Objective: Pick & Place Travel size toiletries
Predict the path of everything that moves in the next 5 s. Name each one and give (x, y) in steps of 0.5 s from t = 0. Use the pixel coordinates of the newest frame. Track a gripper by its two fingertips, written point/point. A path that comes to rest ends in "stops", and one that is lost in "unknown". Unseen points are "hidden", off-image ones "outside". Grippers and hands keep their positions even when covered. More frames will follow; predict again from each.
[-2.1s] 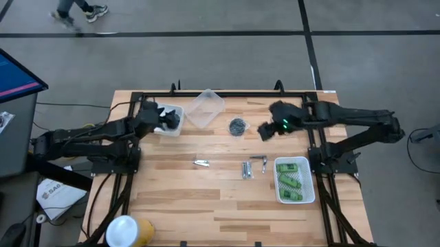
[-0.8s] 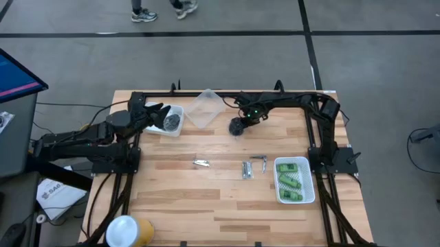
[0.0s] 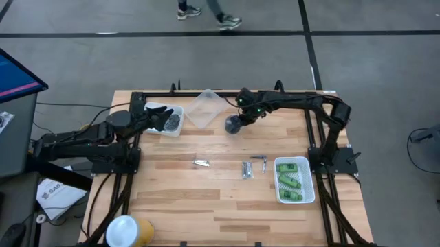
steel wool scrubber: (232, 125) (221, 123) (211, 123) (210, 125) (210, 126) (203, 119) (181, 109) (165, 111) (160, 117) (158, 120) (157, 120)
robot's left gripper: (166, 107)/(173, 109) (188, 116)/(193, 120) (200, 122)/(206, 126) (206, 125)/(211, 129) (209, 125)/(210, 125) (207, 122)/(208, 122) (175, 104)/(176, 104) (161, 113)/(163, 114) (159, 117)/(165, 119) (156, 115)/(170, 119) (153, 101)/(162, 106)
robot's right gripper: (240, 124)/(240, 124) (230, 123)/(230, 123) (220, 123)/(220, 123) (220, 124)/(220, 124) (219, 126)/(219, 126) (221, 125)/(222, 123) (234, 110)/(237, 104) (236, 114)/(239, 108) (234, 125)/(240, 118) (250, 144)/(255, 135) (259, 162)/(259, 151)

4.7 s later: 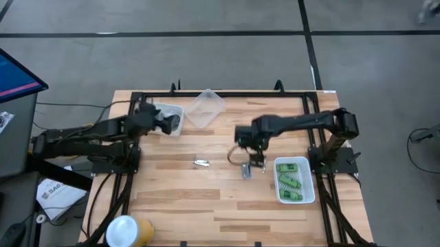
open L-shaped nail clipper: (261, 161) (261, 161) (261, 161) (261, 162) (252, 137) (215, 114) (212, 113) (209, 112) (206, 110) stops
robot's left gripper: (160, 110)/(173, 115) (147, 101)/(153, 105) (152, 112)/(152, 112) (159, 118)/(159, 118) (165, 122)/(165, 122) stops
robot's right gripper: (255, 158)/(257, 147) (258, 162)/(259, 151) (255, 160)/(256, 152) (256, 155)/(256, 154) (248, 130)/(248, 130) (213, 103)/(213, 102) (200, 94)/(200, 94) (201, 94)/(201, 93) (208, 102)/(213, 96) (234, 140)/(240, 132) (247, 159)/(255, 154)

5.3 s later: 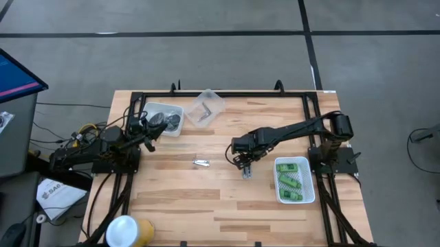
small silver nail clipper: (249, 169) (251, 169) (252, 169) (251, 168) (249, 168) (249, 169) (249, 169) (249, 169) (245, 158) (229, 134) (217, 109)
robot's right gripper: (246, 162)/(254, 157) (246, 166)/(254, 161) (249, 167)/(255, 162) (249, 156)/(252, 154) (248, 150)/(248, 149) (243, 157)/(249, 152) (244, 168)/(251, 164) (248, 168)/(252, 166) (249, 162)/(250, 162) (225, 133)/(226, 133) (208, 96)/(209, 96)

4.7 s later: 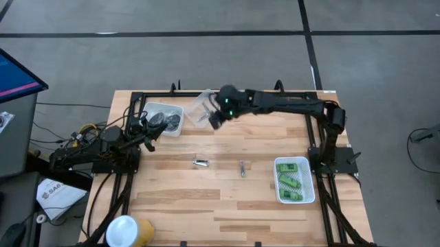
small silver nail clipper: (219, 121) (215, 102) (209, 102) (212, 102) stops
small silver nail clipper: (243, 169) (243, 169) (243, 169) (243, 169) (243, 169) (243, 169) (243, 169) (243, 169) (239, 164) (231, 152) (220, 124)
robot's right gripper: (213, 117)/(214, 116) (208, 95)/(209, 95) (201, 98)/(202, 98) (203, 99)/(209, 96) (214, 97)/(222, 91) (236, 147)/(244, 140) (234, 170)/(243, 165) (237, 169)/(244, 165) (242, 170)/(244, 169) (233, 157)/(233, 156) (216, 121)/(216, 121)

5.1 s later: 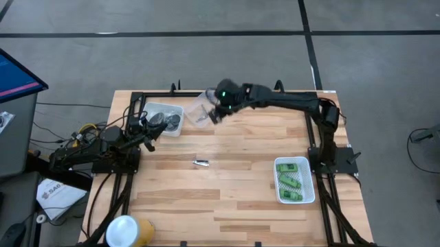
small silver nail clipper: (218, 116) (216, 102) (206, 102) (202, 107) (201, 111) (199, 115) stops
robot's left gripper: (167, 124)/(167, 124) (167, 124)/(167, 124) (167, 124)/(167, 124) (167, 124)/(167, 124) (167, 124)/(167, 124) (167, 124)/(167, 125) (173, 132)/(172, 138) (196, 140)/(197, 149) (200, 153)/(200, 164) (199, 157)/(198, 167) (198, 160)/(197, 164)
robot's right gripper: (215, 114)/(215, 114) (212, 94)/(212, 94) (204, 95)/(204, 95) (201, 99)/(201, 99) (203, 98)/(204, 98) (199, 96)/(206, 92) (214, 71)/(217, 65) (287, 82)/(285, 74) (326, 112)/(326, 111) (339, 118)/(339, 118) (334, 126)/(334, 126)

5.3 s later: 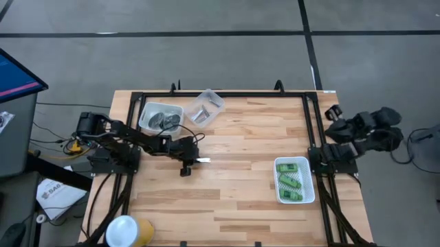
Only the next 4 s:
large shiny nail clipper: (202, 161) (204, 151) (204, 132) (201, 114) (200, 111) (201, 113) stops
robot's left gripper: (198, 160)/(198, 162) (201, 155)/(201, 157) (199, 136)/(200, 138) (197, 115)/(199, 116) (197, 111)/(199, 112) (198, 109)/(201, 113) (184, 90)/(185, 92) (164, 108)/(164, 108) (168, 118)/(168, 118)
robot's right gripper: (325, 132)/(325, 132) (292, 149)/(292, 149) (287, 152)/(287, 152) (282, 148)/(282, 148) stops

